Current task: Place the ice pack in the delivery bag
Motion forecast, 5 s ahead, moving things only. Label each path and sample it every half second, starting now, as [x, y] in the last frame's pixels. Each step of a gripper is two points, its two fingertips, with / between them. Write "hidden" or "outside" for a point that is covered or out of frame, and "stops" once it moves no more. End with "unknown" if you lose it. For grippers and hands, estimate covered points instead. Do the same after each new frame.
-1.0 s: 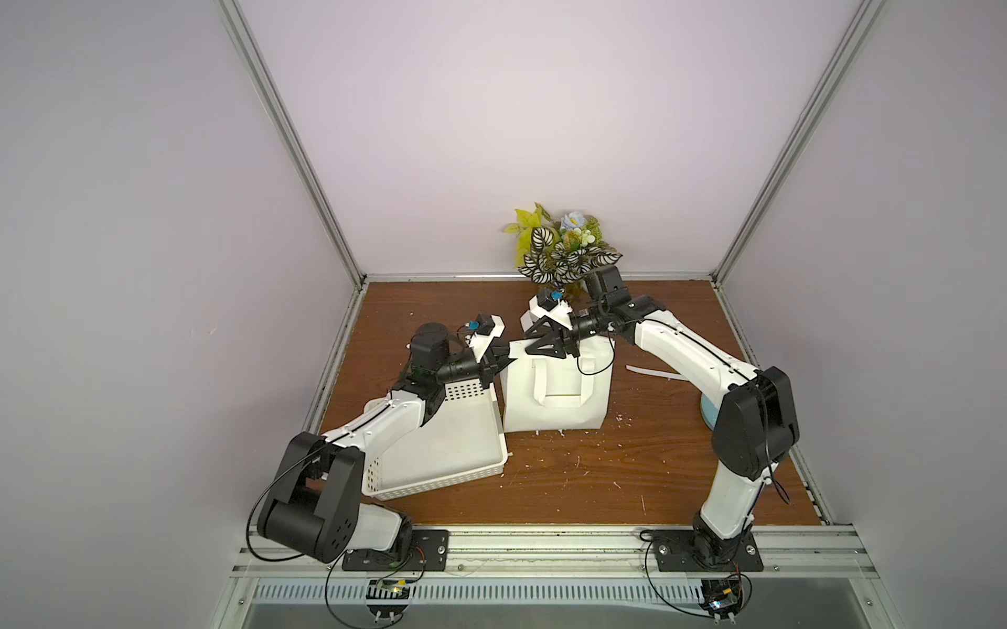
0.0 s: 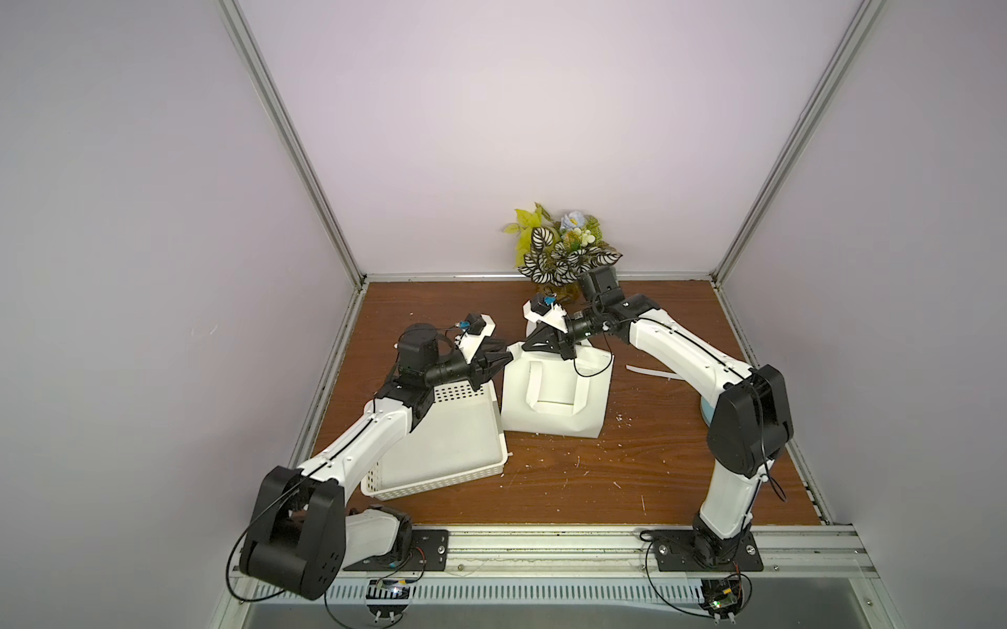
robot's left gripper: [508, 345]/[515, 356] [502, 337]/[514, 354] [519, 343]/[519, 343] [519, 345]/[519, 345] [518, 348]/[518, 348] [517, 348]/[517, 348] [517, 348]/[517, 349] [513, 339]/[518, 349] [482, 293]/[510, 315] [384, 346]/[423, 340] [390, 363]/[429, 359]
robot's right gripper: [523, 346]/[523, 344] [523, 345]/[523, 344] [524, 349]/[523, 340] [552, 346]/[554, 330] [561, 353]/[563, 344] [566, 359]/[569, 341] [565, 353]/[569, 341] [590, 344]/[605, 319] [631, 325]/[666, 307] [667, 360]/[709, 363] [659, 376]/[699, 379]

